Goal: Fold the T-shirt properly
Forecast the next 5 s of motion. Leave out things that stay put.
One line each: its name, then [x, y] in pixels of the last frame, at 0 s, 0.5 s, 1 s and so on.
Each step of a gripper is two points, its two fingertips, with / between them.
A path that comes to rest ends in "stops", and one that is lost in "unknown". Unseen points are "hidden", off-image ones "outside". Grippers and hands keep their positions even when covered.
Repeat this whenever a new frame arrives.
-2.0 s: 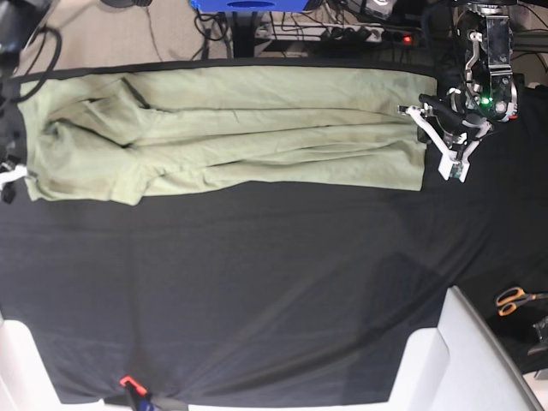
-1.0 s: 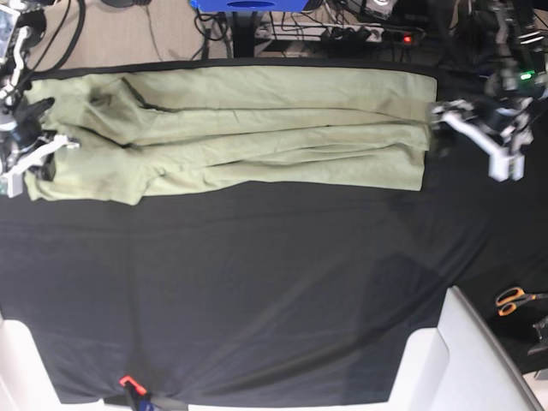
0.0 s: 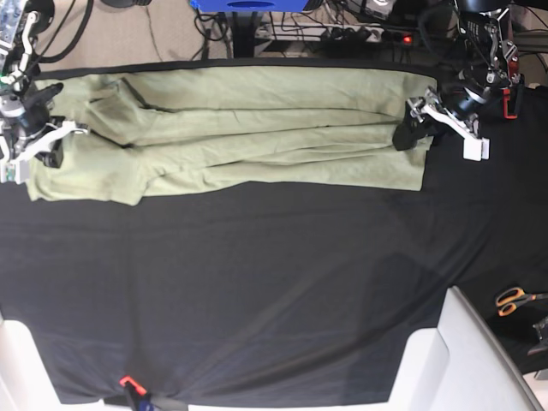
light green T-shirt: [226, 130] [232, 131] [238, 132] [236, 133] [228, 133] [227, 133] [223, 133] stops
robot's left gripper: [423, 141]/[398, 144] [420, 143]/[417, 143] [449, 151]/[445, 150] [333, 146]/[329, 144] [298, 140]/[295, 138] [297, 140]/[293, 138] [279, 141]/[276, 139] [280, 140]/[276, 137] [225, 153]/[202, 125] [376, 137]/[376, 137] [452, 101]/[452, 101]
robot's right gripper: [56, 170]/[55, 170] [56, 169]/[55, 169] [53, 171]/[52, 171] [51, 176]/[50, 176] [51, 176]/[50, 176] [51, 176]/[50, 176] [50, 177]/[50, 177] [50, 177]/[50, 177] [50, 178]/[49, 178] [18, 178]/[17, 177] [51, 142]/[37, 128]

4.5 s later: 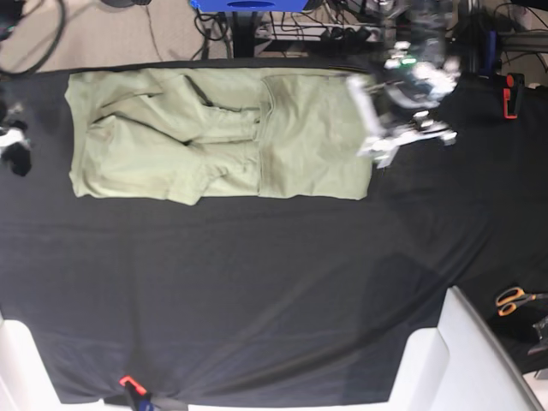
light green T-shirt: [222, 134] [222, 134] [222, 134] [222, 133] [216, 133] [188, 135] [192, 136] [207, 136] [223, 136] [235, 136] [244, 135]
robot's left gripper: [376, 137]/[376, 137] [452, 101]/[452, 101] [448, 99]/[448, 99] [446, 99]/[446, 99] [446, 97]/[446, 97] [446, 97]/[446, 97] [446, 96]/[446, 96] [446, 96]/[446, 96] [446, 97]/[446, 97] [427, 96]/[427, 96] [428, 96]/[428, 96]
robot's right gripper: [18, 178]/[17, 177] [51, 142]/[37, 128] [90, 142]/[76, 128] [118, 133]/[104, 125] [116, 122]/[114, 121] [67, 133]/[66, 132] [76, 155]/[74, 155] [119, 136]/[116, 137] [184, 140]/[181, 142] [224, 132]/[221, 134] [245, 135]/[241, 136]

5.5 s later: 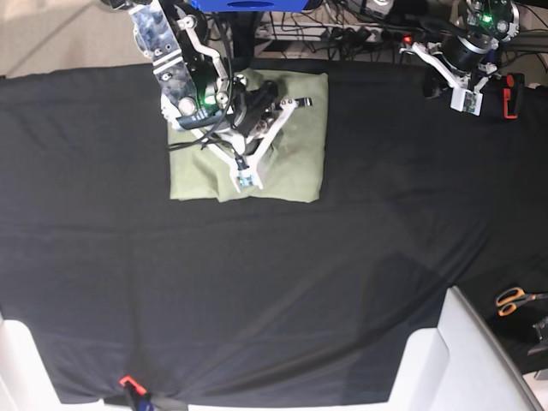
robot's left gripper: [428, 96]/[428, 95] [428, 97]/[428, 97] [428, 94]/[428, 94] [431, 91]/[431, 91] [431, 91]/[431, 91] [431, 91]/[431, 91] [433, 96]/[433, 96] [439, 107]/[439, 107] stops
robot's right gripper: [269, 133]/[265, 134] [273, 138]/[269, 139] [279, 138]/[275, 139] [280, 137]/[276, 139] [295, 130]/[261, 143] [303, 134]/[268, 145] [330, 152]/[295, 160] [344, 150]/[312, 153] [357, 156]/[325, 155] [354, 171]/[321, 174] [249, 141]/[249, 141]

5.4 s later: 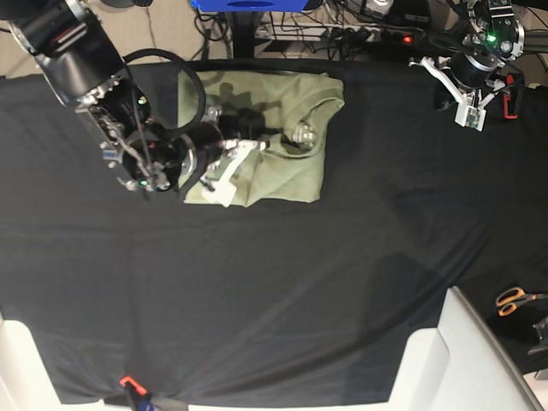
light green T-shirt: [255, 135] [260, 138] [260, 138] [260, 138] [261, 137] [261, 137] [260, 137] [260, 137] [263, 140] [271, 157] [260, 167]
robot's left gripper: [439, 107]/[439, 107] [439, 107]/[439, 107] [437, 105]/[437, 105] [325, 132]/[325, 132] [306, 107]/[306, 107] [347, 130]/[347, 130] [366, 154]/[325, 146] [318, 144]/[282, 137] [283, 133]/[279, 132] [298, 169]/[294, 166] [281, 181]/[279, 175]
robot's right gripper: [261, 134]/[260, 134] [295, 175]/[294, 175] [277, 154]/[276, 154] [161, 173]/[161, 173] [99, 176]/[99, 176] [97, 173]/[97, 173] [94, 164]/[94, 164] [94, 164]/[94, 164] [94, 164]/[93, 164] [96, 158]/[95, 158] [112, 164]/[112, 164]

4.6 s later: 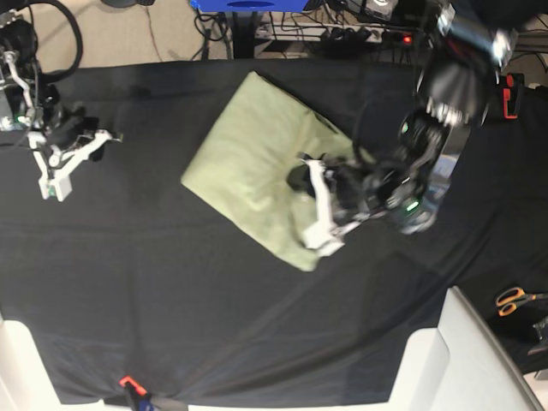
light green T-shirt: [276, 170] [256, 166] [237, 158] [232, 159] [226, 160] [220, 159] [221, 162] [224, 165] [222, 172] stops
robot's left gripper: [294, 181]/[289, 178] [275, 180]/[274, 174] [247, 180]/[249, 173] [234, 183]/[236, 176] [232, 180]/[234, 174] [217, 180]/[219, 174] [218, 181]/[220, 174] [226, 216]/[238, 180] [214, 265]/[233, 213] [205, 346]/[195, 287] [237, 176]/[237, 176]
robot's right gripper: [99, 161]/[99, 161] [112, 164]/[111, 163] [111, 167]/[110, 167] [110, 168]/[110, 168] [104, 169]/[103, 169] [103, 166]/[102, 166] [97, 170]/[96, 170] [97, 170]/[97, 170] [99, 169]/[98, 169] [100, 164]/[99, 164] [179, 149]/[178, 149]

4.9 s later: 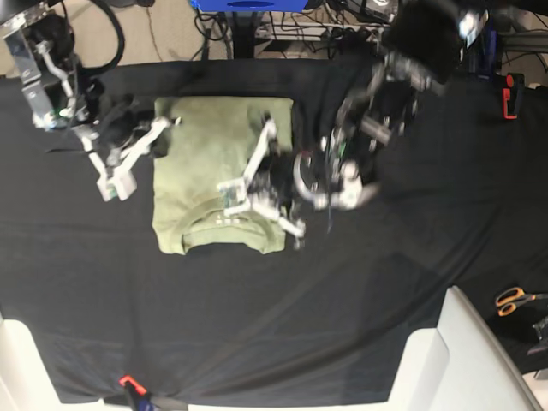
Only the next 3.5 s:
robot's left gripper: [240, 190]/[240, 190] [239, 128]/[238, 128] [260, 133]/[260, 132] [352, 95]/[352, 95] [365, 81]/[365, 81] [360, 72]/[360, 72] outside outside
robot's right gripper: [164, 158]/[163, 158] [206, 123]/[205, 123] [218, 145]/[218, 145] [194, 218]/[194, 218] [169, 233]/[168, 233] [119, 256]/[119, 256] [87, 122]/[87, 122] [96, 10]/[95, 10]

